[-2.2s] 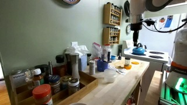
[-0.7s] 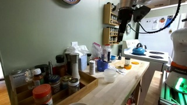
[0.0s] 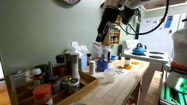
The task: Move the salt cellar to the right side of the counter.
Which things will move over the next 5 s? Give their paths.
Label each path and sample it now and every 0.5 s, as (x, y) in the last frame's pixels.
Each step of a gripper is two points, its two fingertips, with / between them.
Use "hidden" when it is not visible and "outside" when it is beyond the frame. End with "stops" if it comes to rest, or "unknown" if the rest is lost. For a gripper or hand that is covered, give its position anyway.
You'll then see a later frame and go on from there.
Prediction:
gripper: (100, 42)/(97, 42) (92, 45)/(87, 48) (92, 48)/(84, 51) (83, 53)/(71, 56) (77, 55)/(64, 58) (77, 54)/(64, 57) (79, 52)/(66, 54) (83, 50)/(71, 52) (84, 54)/(74, 56) (82, 56)/(71, 58) (80, 56)/(70, 59)

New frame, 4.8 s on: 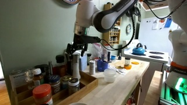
tall salt grinder with steel top: (76, 66) (76, 67) (77, 65) (78, 56) (85, 49) (92, 43) (99, 39) (104, 40) (111, 42) (114, 44) (114, 45)
gripper: (81, 56)/(71, 58) (79, 57)/(71, 59) (79, 57)/(72, 59) (81, 47)/(74, 48) (83, 46)/(76, 46) (90, 35)/(83, 35) (102, 33)/(95, 33) (104, 34)/(97, 35) (115, 37)/(108, 38) (116, 38)/(110, 38) (117, 39)/(110, 40)

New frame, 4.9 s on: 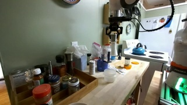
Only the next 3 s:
tall salt grinder with steel top: (114, 45) (116, 47) (119, 49) (121, 51) (124, 53) (122, 53) (121, 53)
gripper: (117, 39)/(110, 39) (119, 42)/(113, 41) (120, 42)/(114, 42) (124, 46)/(119, 45) (127, 48)/(122, 48) (125, 49)/(120, 49) (124, 49)/(118, 48)

